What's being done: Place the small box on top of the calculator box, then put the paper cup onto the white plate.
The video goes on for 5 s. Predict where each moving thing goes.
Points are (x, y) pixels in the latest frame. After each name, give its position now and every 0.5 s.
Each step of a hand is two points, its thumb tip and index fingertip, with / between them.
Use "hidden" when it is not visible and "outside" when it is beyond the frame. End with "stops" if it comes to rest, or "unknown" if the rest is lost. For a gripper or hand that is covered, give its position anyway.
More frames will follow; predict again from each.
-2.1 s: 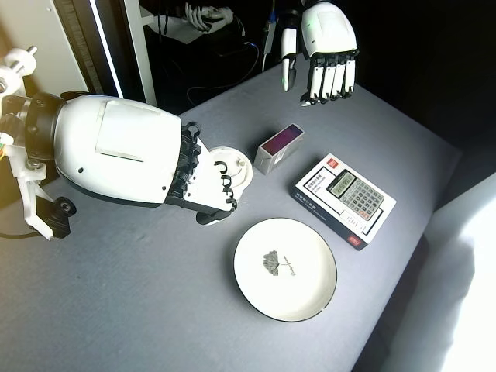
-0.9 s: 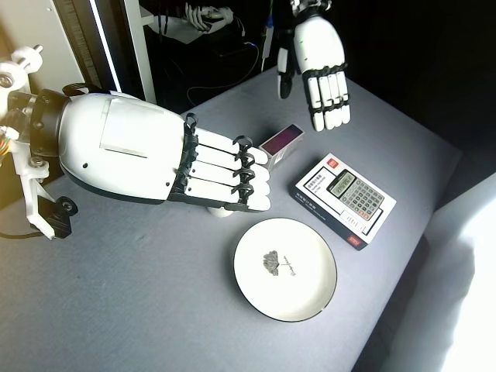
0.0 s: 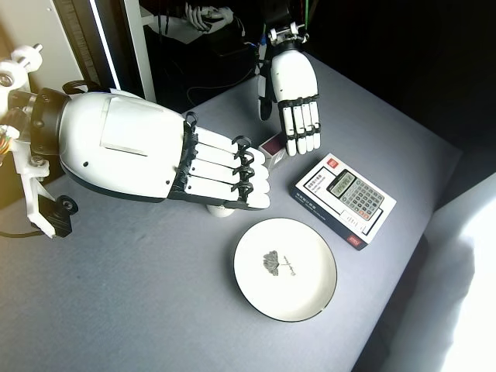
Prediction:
small box with purple side: (279, 149) (279, 149) (275, 145) (271, 142) (291, 147) (315, 158) (327, 166) (332, 173) (338, 179) stops
left robot hand: (178, 129)/(263, 158) (178, 129)/(263, 159) (178, 129)/(263, 159) (178, 129)/(263, 158) (179, 127)/(263, 158) (179, 127)/(262, 159) (179, 128)/(261, 160) (179, 128)/(261, 160) (179, 129)/(262, 160) (199, 127)/(274, 149) (220, 127)/(286, 139)
right robot hand: (264, 119)/(291, 155) (274, 128)/(295, 162) (273, 129)/(291, 156) (272, 130)/(286, 151) (294, 133)/(310, 151) (320, 143)/(337, 161) (330, 151)/(351, 173) (332, 158)/(359, 185) (334, 165)/(367, 197) (321, 150)/(374, 186) (303, 130)/(370, 168)

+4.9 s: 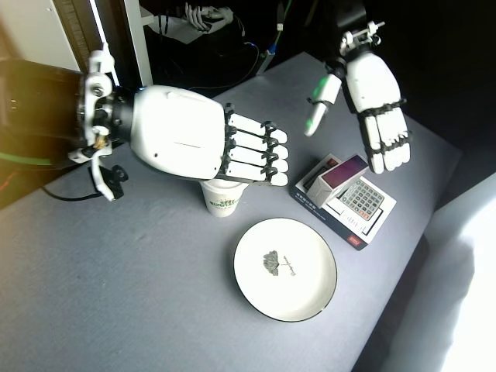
white paper cup with lid: (226, 181) (226, 181) (226, 181) (226, 181) (226, 181) (226, 181) (222, 178) (229, 171) hidden hidden hidden
left robot hand: (219, 126)/(286, 138) (222, 133)/(285, 143) (224, 141)/(283, 148) (221, 152)/(281, 159) (218, 158)/(275, 166) (216, 159)/(267, 166) (216, 157)/(256, 163) (223, 148)/(264, 154) (246, 168)/(288, 176) (272, 196)/(315, 205) (287, 214)/(333, 225)
right robot hand: (308, 135)/(378, 172) (282, 111)/(338, 152) (255, 86)/(297, 132) (245, 77)/(280, 124) (245, 78)/(279, 124) (246, 78)/(278, 124) (246, 79)/(278, 125) (248, 80)/(278, 125) (250, 81)/(279, 125) stops

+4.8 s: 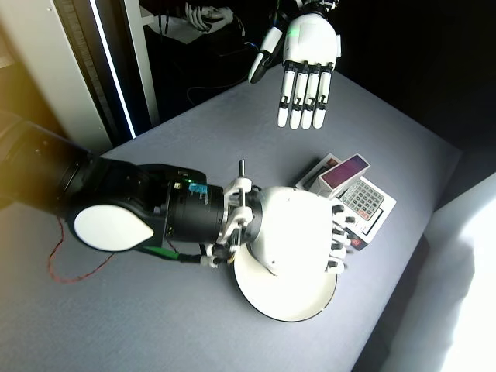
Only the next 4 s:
left robot hand: (288, 213)/(332, 222) (285, 214)/(334, 228) (285, 213)/(339, 232) (289, 209)/(349, 234) (293, 205)/(359, 236) (293, 185)/(363, 229) (290, 154)/(365, 217) (242, 155)/(312, 223) (182, 165)/(245, 234)

